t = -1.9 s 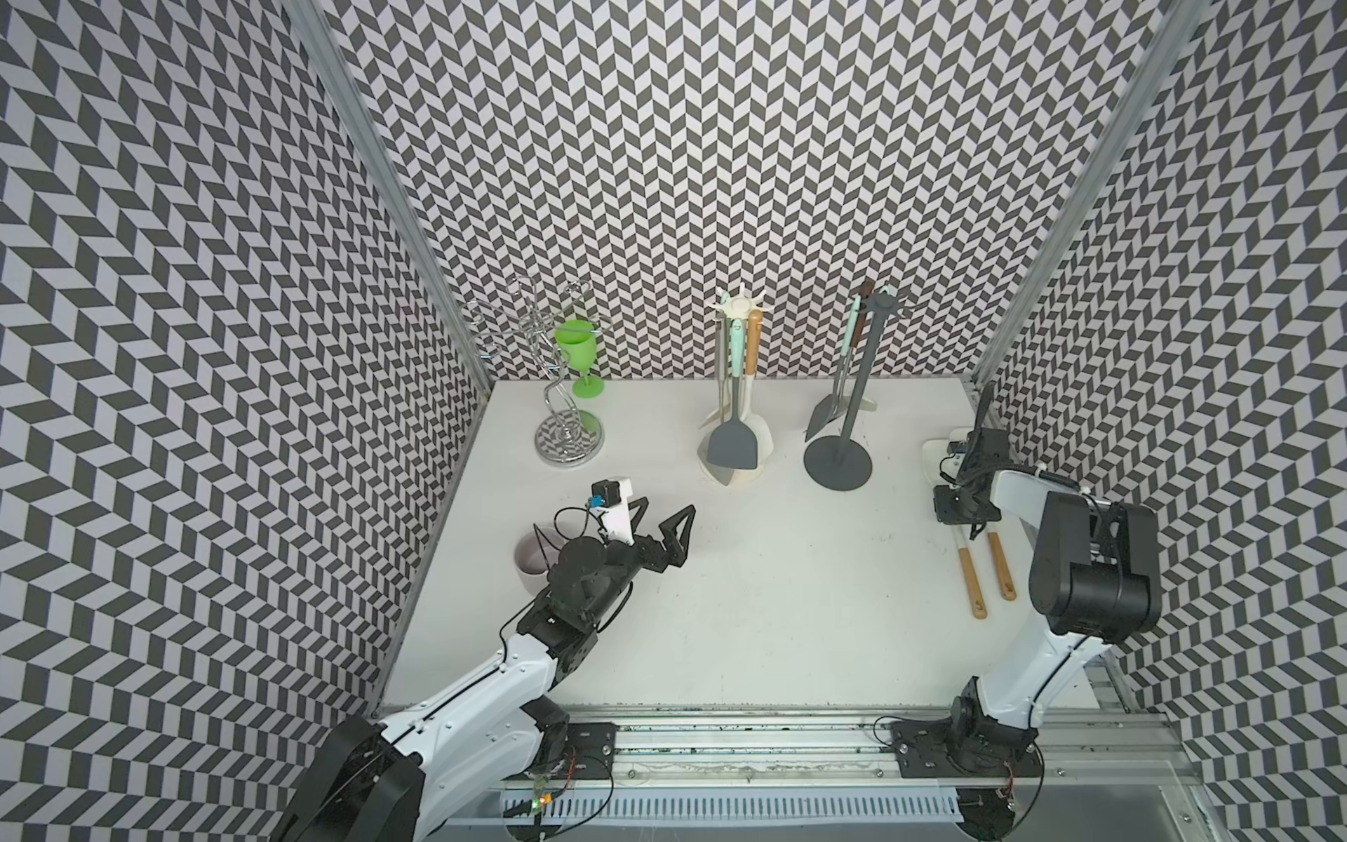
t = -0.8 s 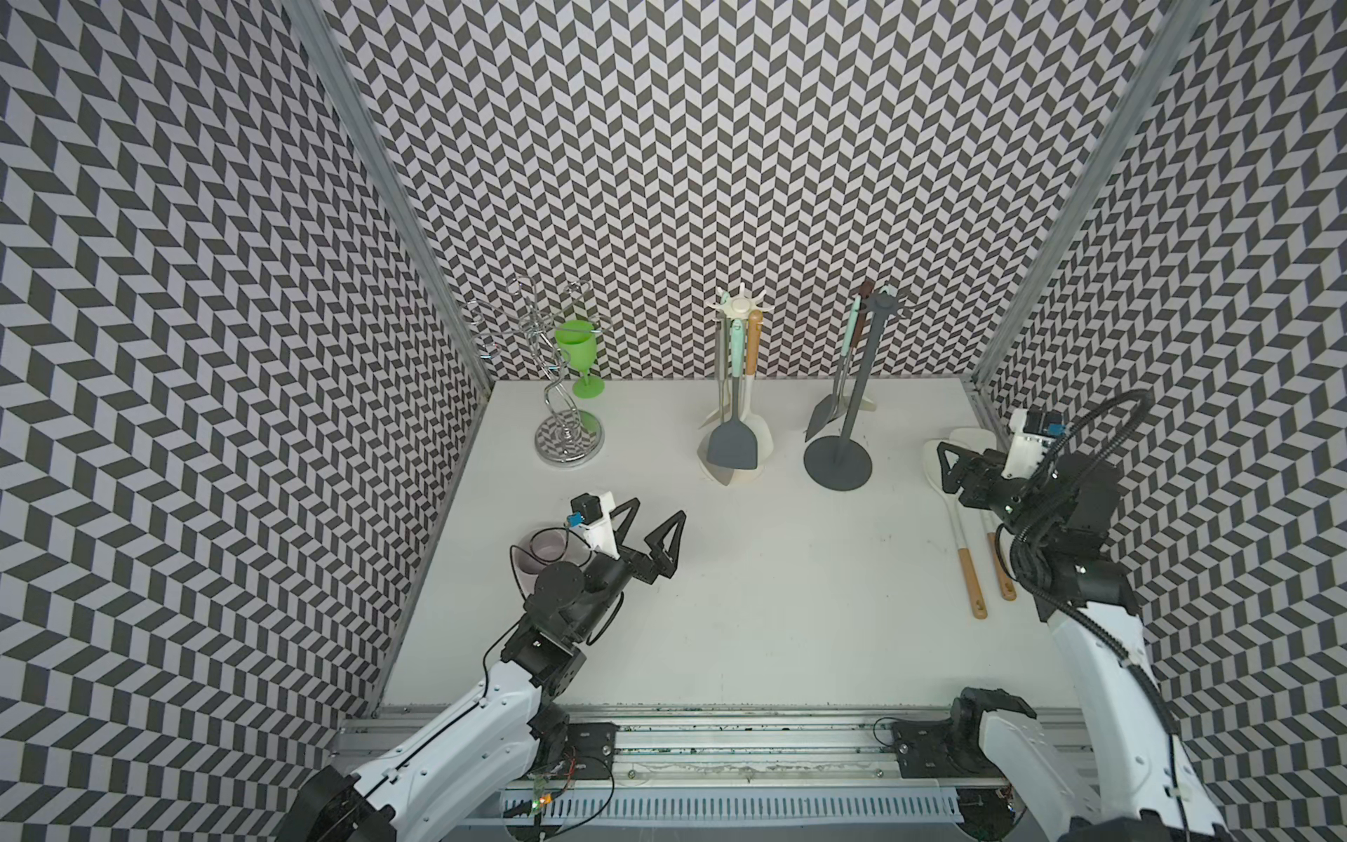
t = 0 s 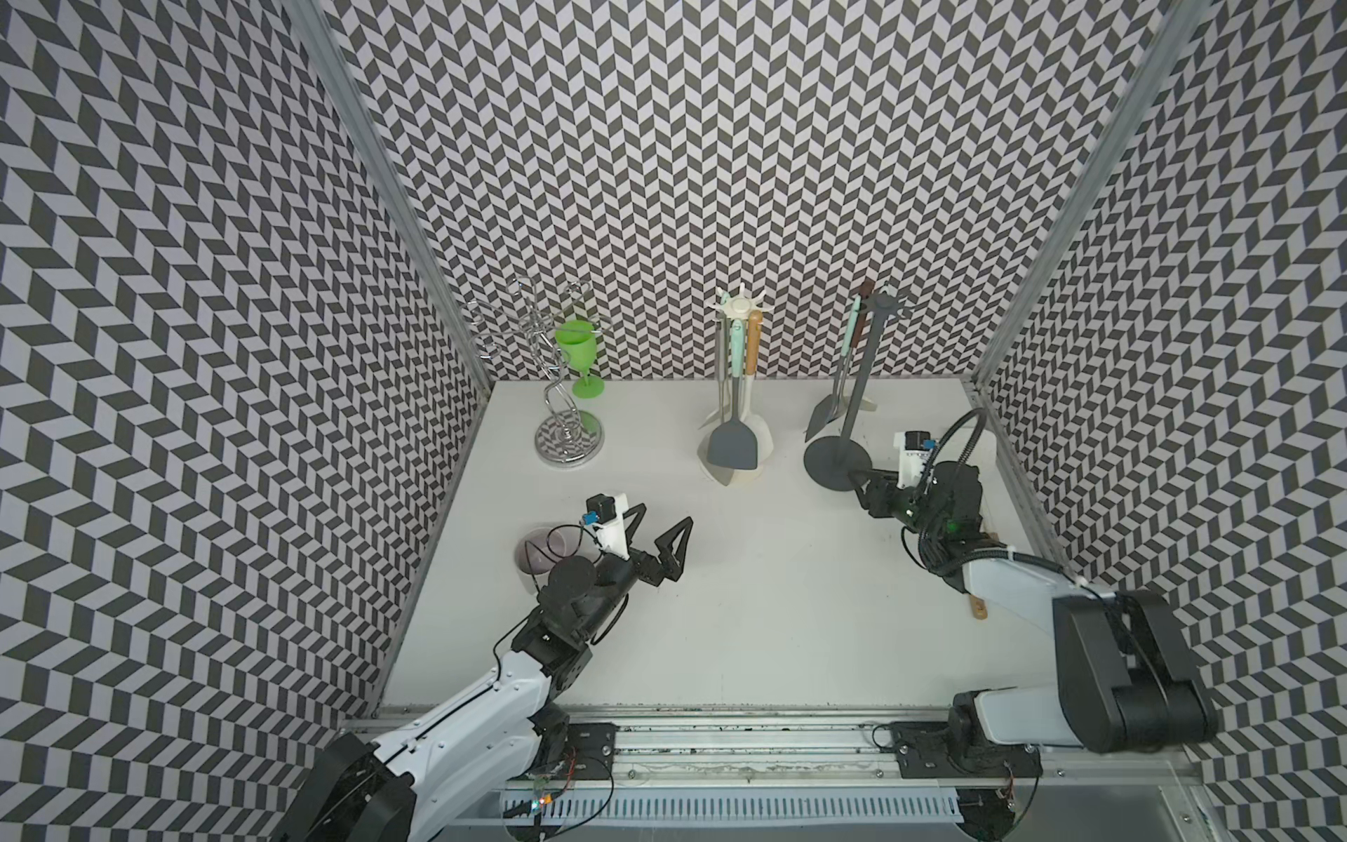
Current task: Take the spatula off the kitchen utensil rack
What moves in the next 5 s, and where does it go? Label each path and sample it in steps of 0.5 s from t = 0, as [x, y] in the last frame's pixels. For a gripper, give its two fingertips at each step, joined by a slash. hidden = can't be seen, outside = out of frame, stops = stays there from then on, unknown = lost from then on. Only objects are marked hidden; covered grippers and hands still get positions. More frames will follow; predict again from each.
robot's left gripper: [647, 507]/[691, 521] [647, 506]/[693, 522] [646, 505]/[692, 521] [645, 503]/[691, 520] [636, 496]/[681, 514] [630, 498]/[673, 518] [645, 508]/[688, 524] [673, 500]/[714, 521] stops
robot's right gripper: [850, 471]/[864, 471] [837, 455]/[845, 455] [826, 434]/[830, 434] [822, 425]/[831, 425] [840, 432]/[859, 432] [848, 460]/[873, 456] [864, 464]/[894, 468] [855, 430]/[887, 430] [840, 365]/[862, 362] [835, 345]/[854, 343] [837, 346]/[839, 346]

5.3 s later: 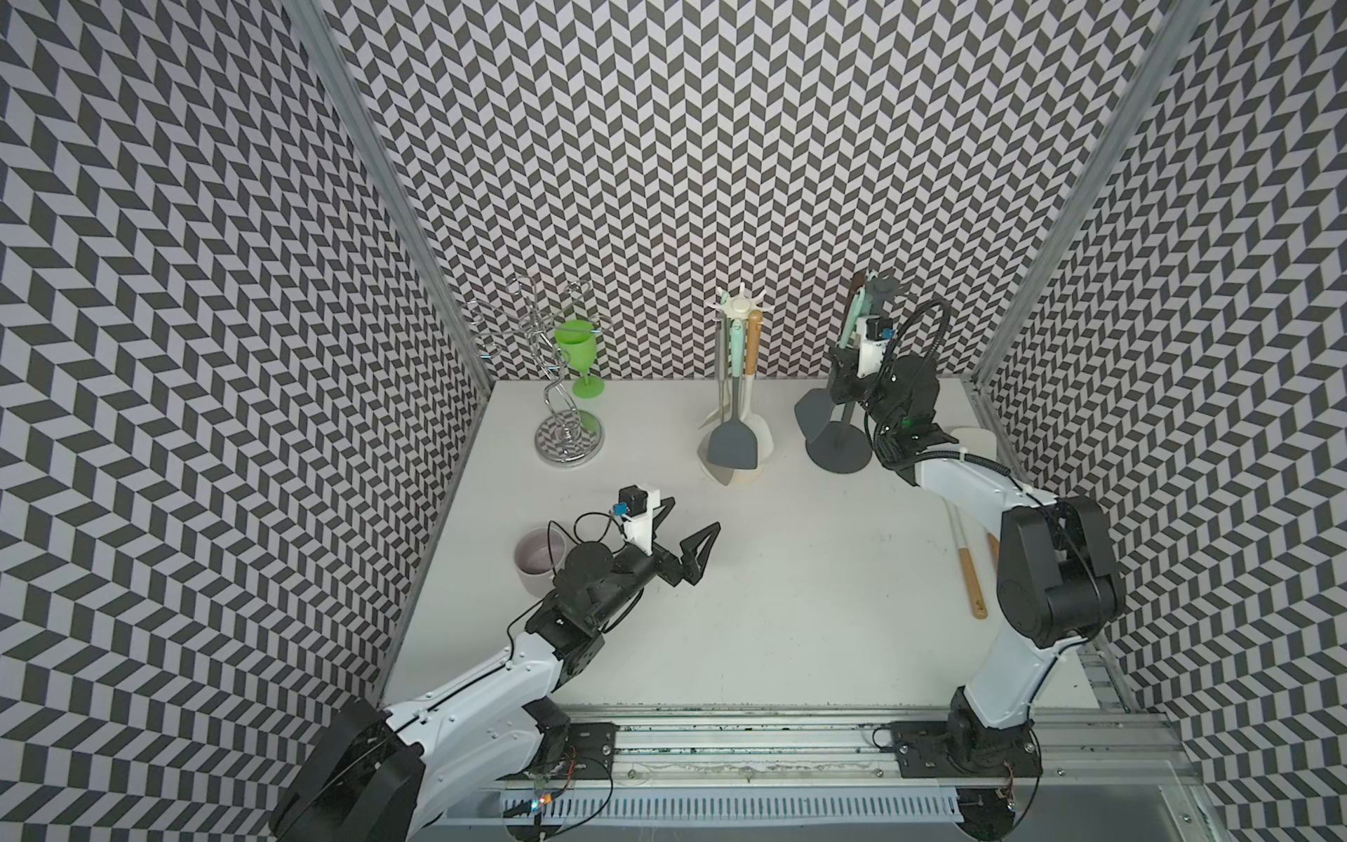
grey spatula with mint handle: [829, 377] [827, 384] [819, 398] [818, 444] [814, 492] [813, 520] [815, 523] [810, 518] [800, 517] [762, 522] [762, 524]
robot's left gripper: [676, 501]/[719, 527] [674, 499]/[718, 525] [674, 499]/[718, 525] [677, 500]/[722, 529] [711, 472]/[757, 508] [776, 477]/[805, 520] [807, 494]/[825, 528] [821, 508]/[832, 531] [817, 502]/[820, 507] [768, 508]/[771, 513] [767, 512]/[769, 518]
robot's right gripper: [835, 348]/[837, 347] [828, 357]/[830, 356] [815, 366]/[818, 364] [826, 412]/[828, 411] [814, 466]/[816, 465] [825, 482]/[826, 480] [831, 485]/[832, 483] [823, 481]/[824, 480] [822, 478]/[833, 471] [834, 427]/[868, 418] [814, 468]/[829, 462]

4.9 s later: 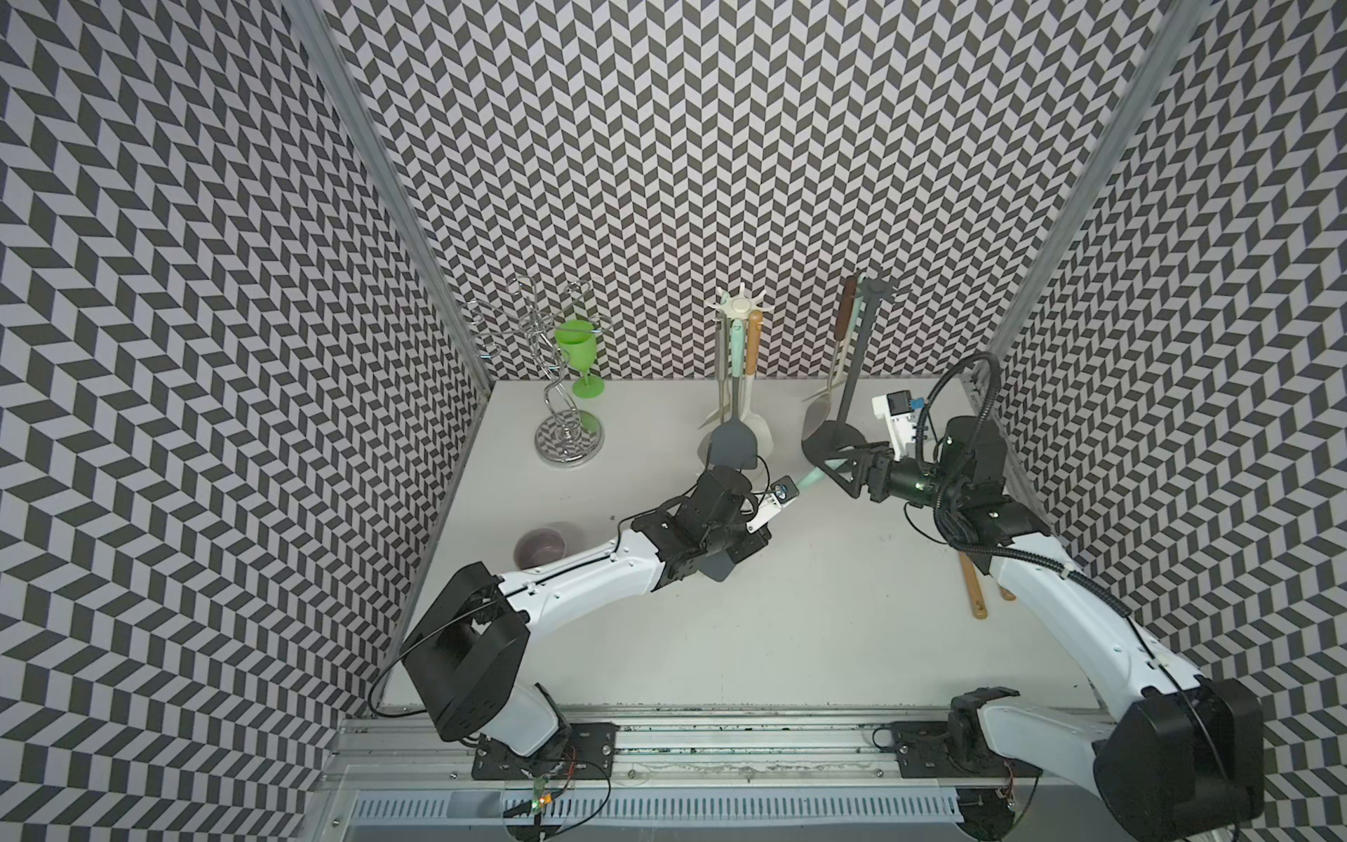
grey spatula with mint handle: [762, 524] [764, 524] [774, 514] [792, 510] [816, 504] [824, 501] [827, 498] [807, 502] [732, 520] [711, 505] [701, 505]
robot's left gripper: [766, 512]/[769, 517] [772, 517]/[775, 522] [766, 486]/[799, 534] [766, 479]/[795, 484] [797, 510]/[805, 473] [819, 508]/[824, 477] [826, 492]/[826, 489] [807, 496]/[808, 491] [717, 518]/[719, 514] [708, 501]/[712, 497] [711, 507]/[715, 503]
robot's right gripper: [817, 457]/[834, 450] [805, 479]/[812, 474] [823, 466]/[825, 465] [847, 490]/[850, 487] [875, 502]/[878, 500] [887, 510]/[891, 508] [893, 509]/[896, 507] [880, 519]/[893, 508] [838, 508]/[859, 490] [758, 535]/[778, 512] [721, 541]/[739, 522]

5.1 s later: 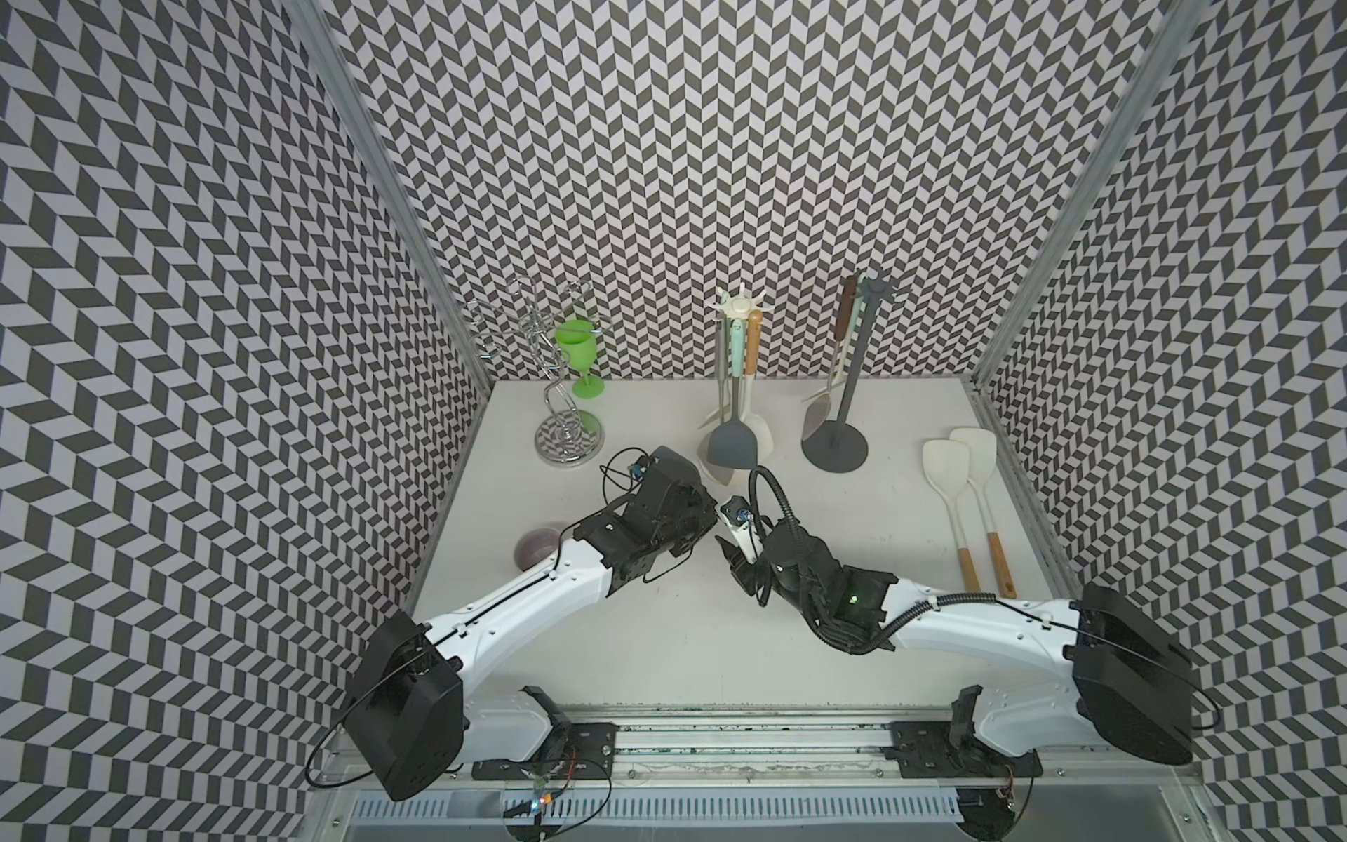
grey spatula with mint handle: [699, 505] [696, 508] [696, 508] [694, 504] [694, 501] [738, 501] [810, 501] [882, 501] [896, 512] stops
robot's left gripper: [712, 508]/[716, 504] [707, 517]/[711, 514] [705, 514]/[709, 510] [702, 503]/[705, 499] [701, 503]/[704, 500] [674, 499]/[712, 467] [632, 499]/[674, 483] [641, 529]/[686, 533] stops
robot's right gripper: [718, 535]/[735, 519] [717, 523]/[725, 516] [727, 549]/[747, 529] [714, 541]/[733, 522] [723, 533]/[727, 530] [740, 533]/[744, 530] [826, 539]/[830, 538] [889, 529]/[893, 531] [898, 547]/[902, 549] [895, 551]/[913, 558] [904, 502]/[940, 512]

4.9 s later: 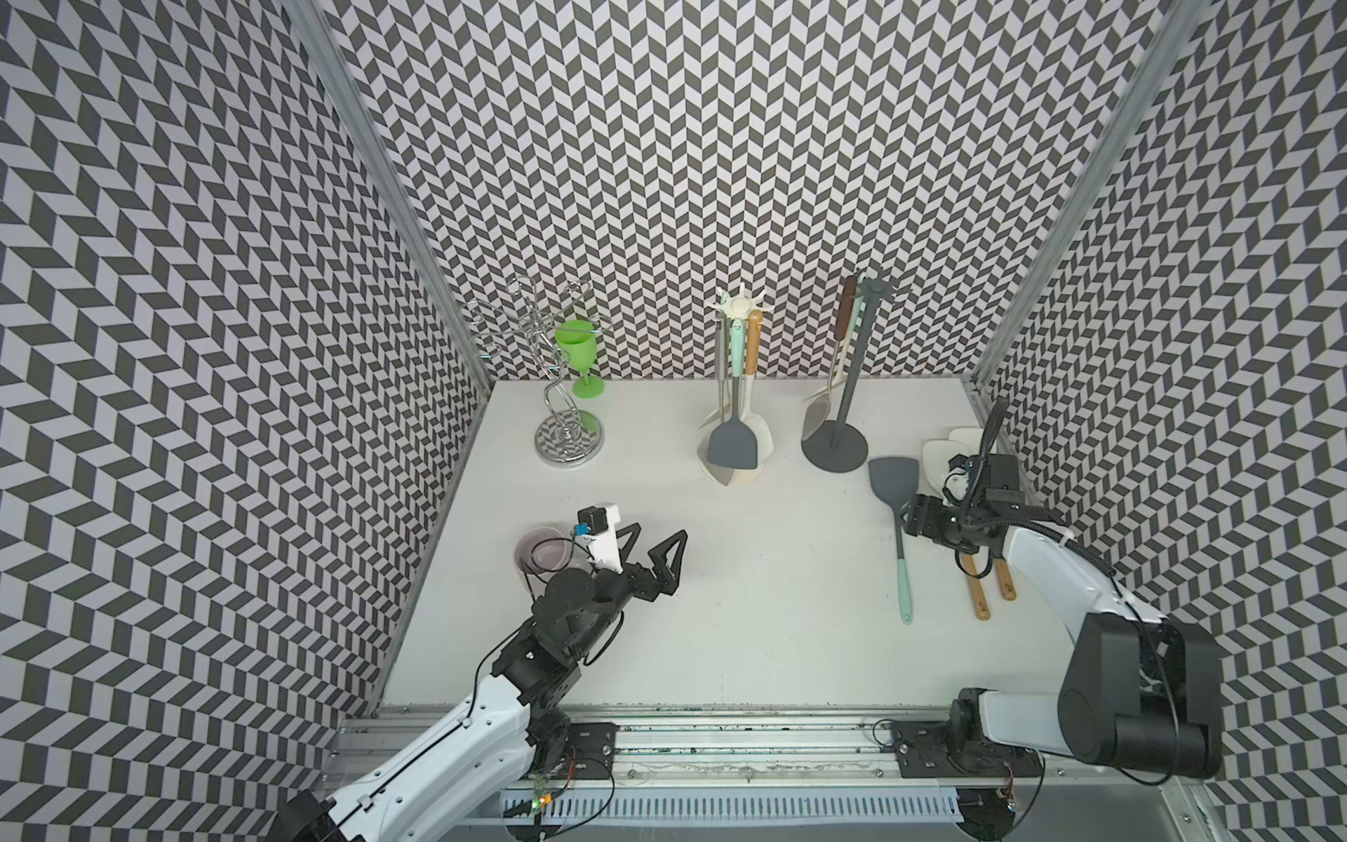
robot's right gripper: [900, 517]/[935, 528] [886, 516]/[915, 519] [894, 521]/[900, 522] [907, 521]/[910, 521] [921, 525]/[924, 525] [916, 522]/[938, 521] [898, 458]/[953, 466] [871, 472]/[908, 476] [839, 460]/[861, 461] [838, 416]/[853, 415] [843, 392]/[862, 390]

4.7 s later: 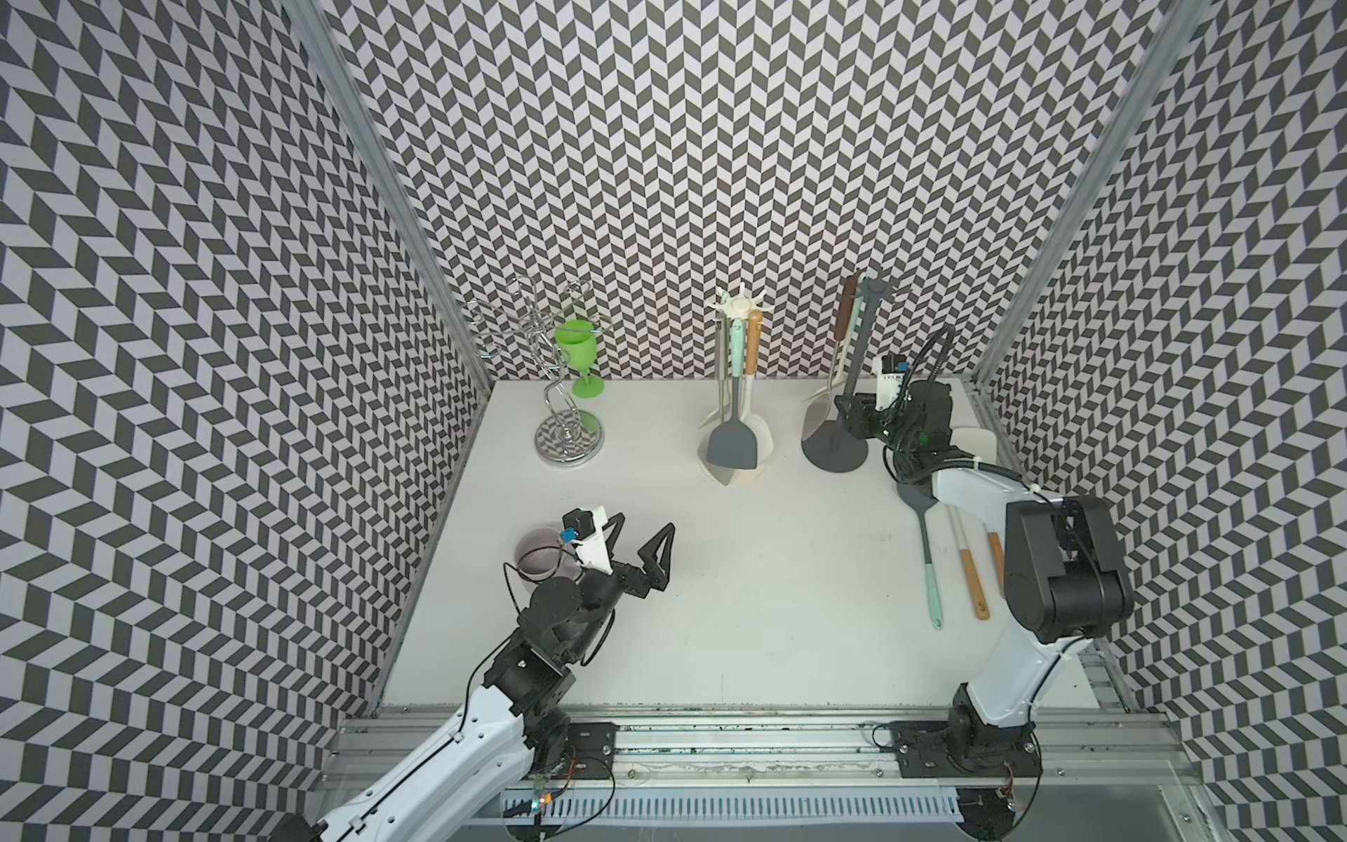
dark grey utensil rack: [850, 385] [852, 385] [869, 378] [880, 375] stops
grey ladle with brown handle: [831, 364] [835, 366] [854, 373] [872, 375] [876, 375] [876, 375] [876, 375] [869, 376] [869, 385] [863, 406] [861, 438]
cream spoon with mint handle: [846, 354] [846, 354] [856, 354] [867, 357] [869, 358] [869, 358] [869, 358] [861, 358] [867, 358] stops
robot's left gripper: [625, 516]/[673, 527] [625, 517]/[673, 528] [625, 517]/[673, 529] [626, 519]/[673, 531] [636, 521]/[682, 535] [673, 530]/[714, 551] [675, 530]/[716, 553] [675, 530]/[716, 553] [675, 530]/[716, 553] [673, 528]/[715, 551] [693, 509]/[725, 516]
robot's right gripper: [838, 397]/[855, 395] [847, 393]/[867, 390] [864, 389]/[888, 386] [881, 391]/[907, 390] [886, 378]/[921, 374] [881, 339]/[906, 334] [880, 328]/[897, 324] [880, 323]/[889, 321] [877, 328]/[886, 325] [874, 347]/[882, 344] [856, 411]/[866, 406]

